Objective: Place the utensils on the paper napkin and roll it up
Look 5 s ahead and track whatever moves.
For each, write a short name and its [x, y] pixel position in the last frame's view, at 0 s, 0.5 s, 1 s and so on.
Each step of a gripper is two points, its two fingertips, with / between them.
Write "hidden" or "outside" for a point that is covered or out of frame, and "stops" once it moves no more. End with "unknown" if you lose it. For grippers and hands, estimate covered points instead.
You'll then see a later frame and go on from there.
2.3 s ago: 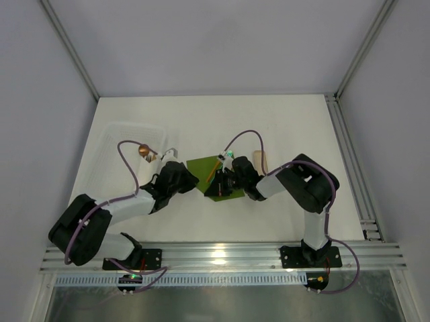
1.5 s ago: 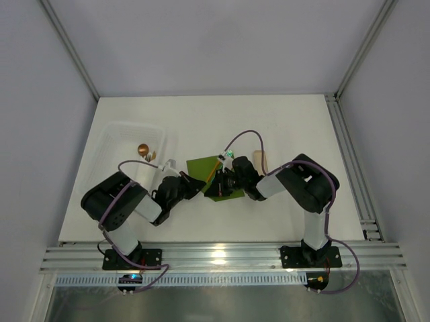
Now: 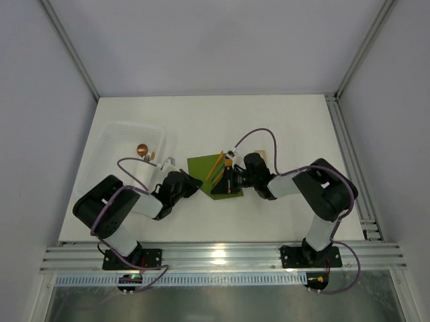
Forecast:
robot's left gripper: [201, 181]/[201, 181] [202, 183]/[202, 183] [202, 184]/[202, 184] [203, 186]/[203, 186] [208, 185]/[208, 185] stops
robot's right gripper: [211, 192]/[211, 192] [204, 183]/[204, 183] [208, 182]/[208, 182] [208, 181]/[208, 181] [208, 180]/[208, 180] [210, 179]/[210, 179] [225, 171]/[231, 171] [245, 190]/[253, 191] [240, 180]/[249, 181] [209, 154]/[231, 158] [209, 160]/[230, 165]

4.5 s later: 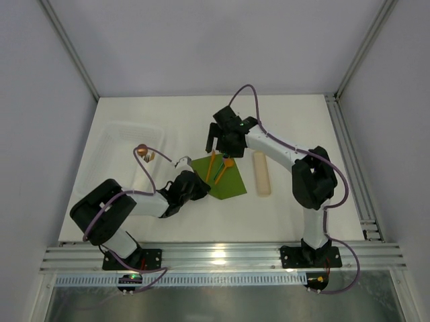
orange plastic spoon: [224, 170] [224, 171] [224, 171] [224, 171] [224, 171] [223, 171] [221, 171] [221, 177] stops
robot's right gripper: [210, 152]/[230, 157] [210, 160]/[231, 166] [209, 165]/[228, 170] [209, 164]/[227, 168] [210, 167]/[227, 171] [212, 167]/[227, 171] [214, 167]/[225, 170] [216, 168]/[223, 169] [215, 168]/[225, 170] [217, 172]/[228, 174] [205, 171]/[220, 174]

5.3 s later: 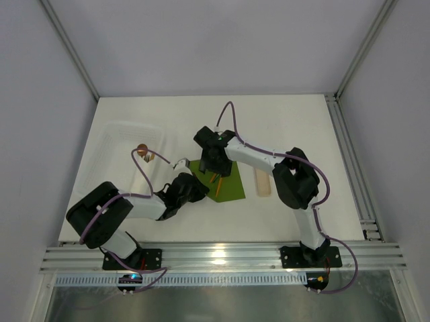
robot's right gripper: [206, 174]/[222, 176] [208, 181]/[222, 183] [208, 182]/[220, 185] [211, 182]/[217, 184] [209, 179]/[223, 182] [237, 183]/[250, 185] [238, 194]/[247, 195] [233, 192]/[239, 193] [238, 190]/[245, 193] [236, 190]/[243, 193] [234, 194]/[241, 197]

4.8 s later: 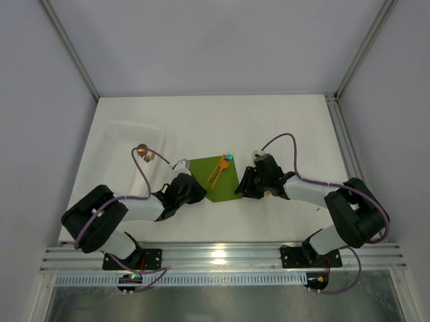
robot's right gripper: [236, 193]/[243, 195] [232, 195]/[239, 197] [233, 193]/[239, 197] [229, 187]/[235, 192] [224, 186]/[230, 192] [223, 184]/[229, 189] [228, 188]/[232, 191] [223, 178]/[223, 178] [216, 176]/[216, 176] [222, 186]/[222, 186] [222, 185]/[222, 185]

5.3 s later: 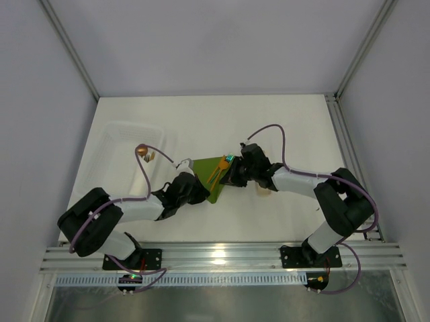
green paper napkin: [212, 177] [209, 176] [208, 175] [207, 174] [206, 174] [203, 172] [200, 170] stops
robot's left gripper: [209, 193]/[209, 193] [209, 194]/[209, 194] [209, 194]/[209, 194] [209, 194]/[209, 194] [208, 194]/[208, 194] [203, 194]/[203, 194] [199, 196]/[199, 196] [188, 186]/[188, 186] [184, 177]/[184, 177] [188, 169]/[188, 169] [188, 173]/[188, 173]
robot's right gripper: [220, 182]/[220, 182] [218, 178]/[218, 178] [212, 174]/[212, 174] [207, 173]/[207, 173] [204, 172]/[204, 172] [203, 171]/[203, 171] [200, 167]/[200, 167] stops

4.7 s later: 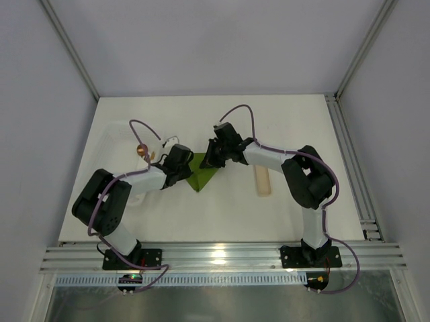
green paper napkin: [200, 169] [203, 171] [207, 173] [209, 175] [208, 177] [207, 177] [208, 177] [208, 177] [206, 176] stops
robot's left gripper: [187, 172]/[187, 172] [190, 172]/[190, 172] [196, 179]/[196, 179] [200, 185]/[200, 185] [191, 190]/[191, 190] [209, 194]/[209, 194] [214, 196]/[214, 196] [215, 196]/[215, 196] [216, 198]/[216, 198] [214, 197]/[214, 197] [212, 195]/[212, 195]
robot's right gripper: [201, 168]/[201, 168] [201, 168]/[201, 168] [206, 173]/[206, 173] [209, 173]/[209, 173] [210, 175]/[210, 175] [211, 175]/[211, 175] [211, 175]/[211, 175] [210, 175]/[210, 175] [210, 174]/[210, 174] stops

